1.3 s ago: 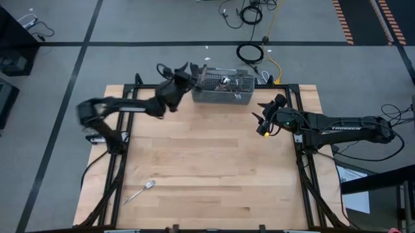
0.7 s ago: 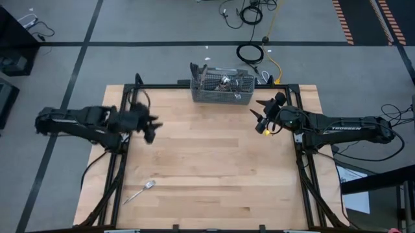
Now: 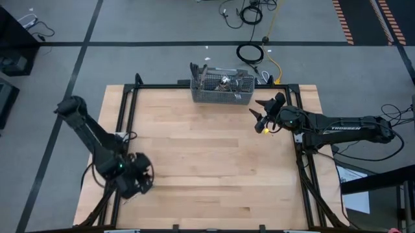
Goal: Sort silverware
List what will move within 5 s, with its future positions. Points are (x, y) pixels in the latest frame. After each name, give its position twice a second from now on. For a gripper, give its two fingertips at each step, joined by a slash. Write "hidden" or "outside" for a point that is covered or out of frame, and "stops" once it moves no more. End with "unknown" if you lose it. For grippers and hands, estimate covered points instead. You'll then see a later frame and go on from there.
silver fork: (140, 192) (140, 192) (140, 192) (140, 192) (159, 166) (178, 120) (206, 81) (229, 74) (230, 77) (231, 80) (232, 82)
robot's left gripper: (149, 169)/(153, 175) (143, 185)/(147, 191) (140, 181)/(147, 189) (142, 180)/(142, 180) (164, 160)/(164, 160) (180, 113)/(180, 113) (211, 77)/(211, 77) (234, 67)/(234, 67) (229, 71)/(229, 71) (234, 77)/(234, 77) (235, 82)/(236, 82)

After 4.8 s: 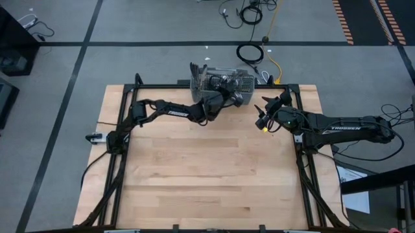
robot's left gripper: (234, 79)/(234, 79) (236, 82)/(240, 86) (228, 73)/(232, 80) (170, 85)/(171, 88) (153, 105)/(153, 107) (160, 118)/(159, 120) (161, 125)/(161, 128) stops
robot's right gripper: (255, 105)/(261, 98) (253, 106)/(259, 99) (265, 104)/(271, 95) (293, 103)/(297, 95) (276, 117)/(278, 109) (264, 125)/(265, 117) (262, 130)/(263, 121) stops

